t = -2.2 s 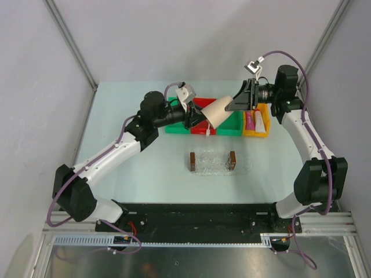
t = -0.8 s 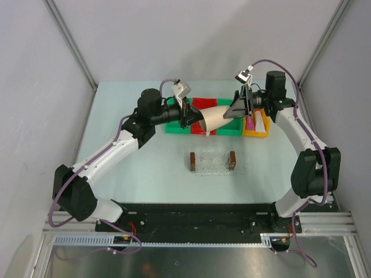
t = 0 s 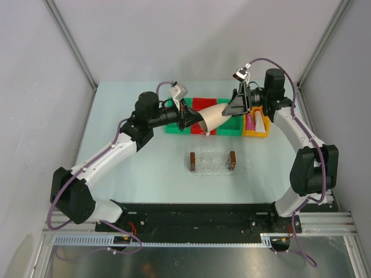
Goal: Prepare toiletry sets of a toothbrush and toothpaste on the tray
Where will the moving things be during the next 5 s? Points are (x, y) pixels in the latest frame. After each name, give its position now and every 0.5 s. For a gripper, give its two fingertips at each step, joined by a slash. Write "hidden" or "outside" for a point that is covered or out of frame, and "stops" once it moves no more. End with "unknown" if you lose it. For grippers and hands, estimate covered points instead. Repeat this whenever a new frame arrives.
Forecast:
beige cup: (214, 117) (215, 124) (210, 118) (203, 107) (199, 103) (198, 102) (197, 103) (198, 104) (199, 105) (201, 105) (204, 105)
robot's left gripper: (204, 117)/(204, 118) (204, 120)/(204, 121) (201, 114)/(201, 115) (193, 104)/(194, 104) (189, 100)/(189, 100) (190, 101)/(190, 101) (190, 101)/(191, 101) (191, 103)/(191, 103) (192, 105)/(192, 105) (193, 104)/(193, 105) (179, 98)/(199, 103)
robot's right gripper: (222, 113)/(219, 115) (237, 99)/(235, 100) (235, 89)/(243, 87) (227, 98)/(242, 90) (207, 114)/(218, 104) (203, 112)/(213, 104) (200, 111)/(209, 104) (201, 105)/(209, 100) (201, 103)/(209, 99) (208, 98)/(209, 98) (213, 97)/(213, 96)

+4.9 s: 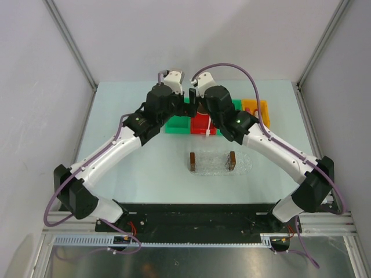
beige cup: (203, 105) (225, 104) (246, 119) (249, 142) (248, 151) (247, 154) (247, 154) (247, 155) stops
robot's left gripper: (179, 98)/(199, 103) (187, 100)/(204, 114) (181, 106)/(195, 125) (171, 108)/(186, 125) (168, 108)/(183, 125) (168, 109)/(182, 126) stops
robot's right gripper: (213, 96)/(213, 96) (238, 97)/(239, 96) (256, 115)/(257, 115) (256, 138)/(256, 137) (254, 149)/(255, 149) (253, 149)/(254, 149) (253, 149)/(254, 149) (253, 151)/(253, 151) (253, 153)/(254, 152) (251, 153)/(255, 151) (250, 145)/(260, 140)

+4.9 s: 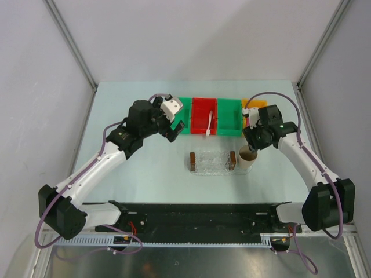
pink toothpaste tube: (249, 119) (249, 119) (249, 119) (249, 119) (249, 119) (250, 119) (250, 118) (252, 119) (252, 110) (243, 103) (223, 112)
robot's left gripper: (169, 112)/(183, 128) (169, 112)/(183, 128) (169, 112)/(183, 128) (170, 113)/(184, 129) (170, 113)/(184, 129) (170, 114)/(184, 130) (170, 115)/(183, 130) (169, 114)/(183, 130) (169, 114)/(183, 130) (177, 108)/(190, 125) (196, 103)/(201, 126)
robot's right gripper: (250, 148)/(259, 144) (254, 128)/(266, 124) (252, 122)/(262, 120) (248, 123)/(257, 122) (246, 122)/(255, 120) (246, 122)/(254, 120) (248, 121)/(251, 121) (250, 123)/(252, 122) (254, 113)/(256, 112) (246, 98)/(248, 98) (222, 114)/(224, 114)

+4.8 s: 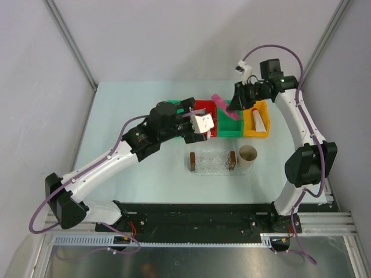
pink toothpaste tube: (226, 108) (218, 119) (216, 127) (215, 129) (214, 132) (214, 134) (208, 131) (197, 125) (199, 131) stops
robot's left gripper: (195, 105)/(203, 128) (203, 105)/(203, 127) (209, 115)/(206, 137) (211, 118)/(208, 139) (211, 123)/(208, 138) (209, 132)/(209, 132) (204, 138)/(203, 139) (193, 128)/(193, 128) (202, 137)/(202, 137) stops
robot's right gripper: (228, 110)/(229, 109) (220, 122)/(221, 122) (217, 127)/(217, 126) (215, 131)/(216, 130) (213, 133)/(213, 132) (212, 134)/(213, 133) (220, 128)/(223, 124) (226, 125)/(231, 116) (214, 125)/(220, 108) (208, 131)/(212, 115) (205, 130)/(206, 127)

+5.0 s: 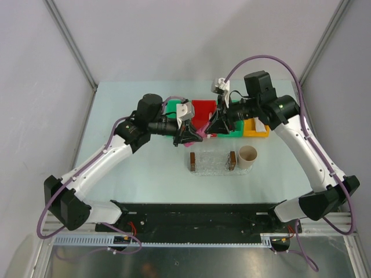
pink toothpaste tube: (198, 134) (200, 133) (208, 134) (206, 144) (201, 152) stops
robot's left gripper: (203, 139)/(203, 139) (203, 129)/(205, 146) (179, 117)/(187, 137) (155, 114)/(169, 130) (142, 114)/(158, 126) (141, 115)/(157, 126) (143, 116)/(158, 128) stops
robot's right gripper: (205, 131)/(206, 127) (208, 126)/(208, 126) (214, 127)/(214, 127) (206, 139)/(206, 139) (201, 146)/(201, 146) (201, 147)/(201, 147) (201, 147)/(201, 147) (200, 145)/(200, 145) (200, 146)/(200, 146) stops

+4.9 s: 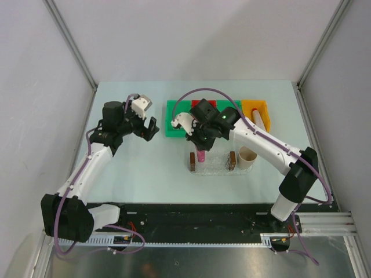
robot's right gripper: (200, 148)/(200, 148) (201, 150)/(201, 150) (201, 151)/(201, 151) (201, 153)/(201, 153) (200, 154)/(202, 149) (205, 140)/(212, 129) (245, 104)/(257, 101) (250, 116)/(260, 113) (253, 121)/(263, 118) (253, 125)/(261, 123) (255, 124)/(258, 123)

